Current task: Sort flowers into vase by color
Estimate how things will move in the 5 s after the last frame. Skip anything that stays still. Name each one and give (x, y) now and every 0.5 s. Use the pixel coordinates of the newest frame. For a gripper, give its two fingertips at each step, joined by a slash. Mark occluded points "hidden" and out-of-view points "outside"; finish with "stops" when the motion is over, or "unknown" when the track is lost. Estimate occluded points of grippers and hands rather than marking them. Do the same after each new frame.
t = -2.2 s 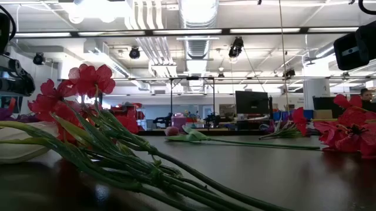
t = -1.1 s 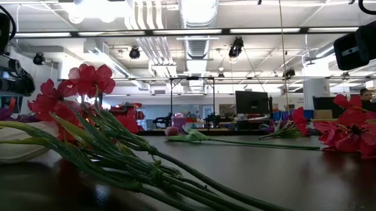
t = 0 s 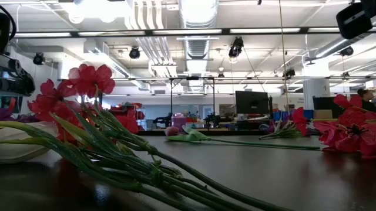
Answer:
pink tulip: (223, 139) (223, 139) (223, 139) (223, 139) (223, 139) (209, 112) (177, 46) (182, 63) (182, 73) (179, 73) (184, 72)
right gripper: outside outside (259, 83)/(259, 71) (200, 122)/(194, 117) (186, 144)/(185, 140) (185, 111)/(184, 108) (175, 30)/(173, 27) (178, 46)/(176, 43) (178, 60)/(176, 57) (179, 76)/(175, 66) (223, 80)/(212, 79)

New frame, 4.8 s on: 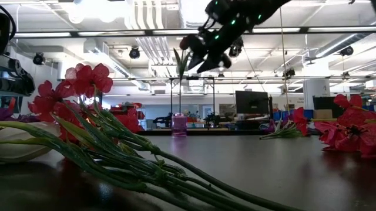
pink tulip: (182, 73) (178, 73) (166, 75) stops
purple flower bunch: (288, 128) (288, 128) (286, 129) (281, 130) (227, 89) (199, 59) (181, 68) (179, 68) (174, 74) (168, 75) (171, 74)
right gripper: (197, 73)/(187, 70) (254, 98)/(241, 98) (280, 124)/(266, 124) (280, 134)/(269, 133) (227, 86)/(223, 83) (198, 56)/(196, 53) (179, 59)/(177, 56) (177, 61)/(175, 57) (175, 73)/(174, 66) (175, 70)/(176, 57) (196, 61)/(189, 58)

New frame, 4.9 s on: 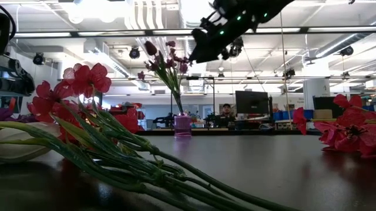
right gripper: (196, 62)/(189, 60) (197, 57)/(190, 49) (187, 74)/(174, 60) (169, 58)/(156, 39) (180, 35)/(176, 30) (201, 33)/(199, 28) (207, 37)/(205, 32) (214, 45)/(211, 40) (216, 52)/(213, 46) (216, 51)/(213, 46) (226, 44)/(223, 38)

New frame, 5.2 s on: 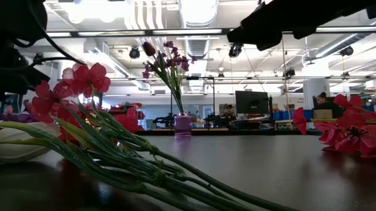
white tulip: hidden (23, 107) (104, 34) (88, 37) (80, 52) (88, 58) (91, 66) (95, 80) (102, 87) stops
left gripper: outside (15, 104)/(13, 103) (100, 40)/(98, 39) (90, 32)/(88, 32) (82, 48)/(80, 48) (90, 54)/(87, 54) (93, 63)/(87, 62) (97, 77)/(85, 73) (96, 76)/(81, 69) (89, 44)/(82, 51) outside
right gripper: (230, 42)/(227, 35) (268, 26)/(265, 18) (300, 35)/(297, 28) (318, 42)/(314, 36) (323, 39)/(320, 33) (319, 34)/(316, 27) (319, 32)/(317, 25) (321, 34)/(318, 27) (329, 39)/(325, 34) (328, 36)/(325, 30) (315, 39)/(312, 33)

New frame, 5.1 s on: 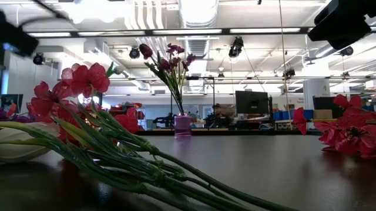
purple flower bunch: (12, 122) (12, 122) (87, 48) (174, 2) (231, 10) (237, 8) (217, 8) (201, 35) (190, 63) (188, 77) (196, 80)
left gripper: outside outside outside outside outside outside (146, 57)/(144, 48) (101, 72)/(96, 67) (56, 87)/(48, 86) outside (81, 71)/(76, 69)
right gripper: (311, 40)/(308, 35) (316, 42)/(311, 37) (270, 28)/(267, 22) (230, 6)/(227, 4) outside outside (214, 9)/(211, 6) (200, 38)/(198, 34) (186, 69)/(184, 65) (186, 86)/(184, 80) (213, 87)/(209, 74)

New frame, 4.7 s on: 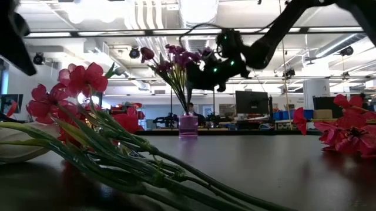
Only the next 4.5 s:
purple flower bunch: (192, 78) (198, 81) (201, 83) stops
pink tulip: hidden hidden hidden hidden hidden hidden hidden (319, 137) (318, 137) (228, 67)
left gripper: (36, 73)/(31, 75) (110, 70)/(106, 65) (160, 65)/(156, 56) (171, 58)/(168, 49) (182, 51)/(180, 42) (180, 53)/(179, 43) (175, 56)/(175, 47) (164, 51)/(164, 41) (151, 15)/(149, 7) (145, 28)/(141, 21)
right gripper: (187, 88)/(187, 69) (231, 86)/(224, 78) (274, 94)/(263, 91) (316, 115)/(305, 112) (359, 135)/(347, 132) (350, 140)/(340, 136) (329, 141)/(321, 136) (314, 139)/(306, 135) (308, 143)/(304, 139) (224, 63)/(222, 60)

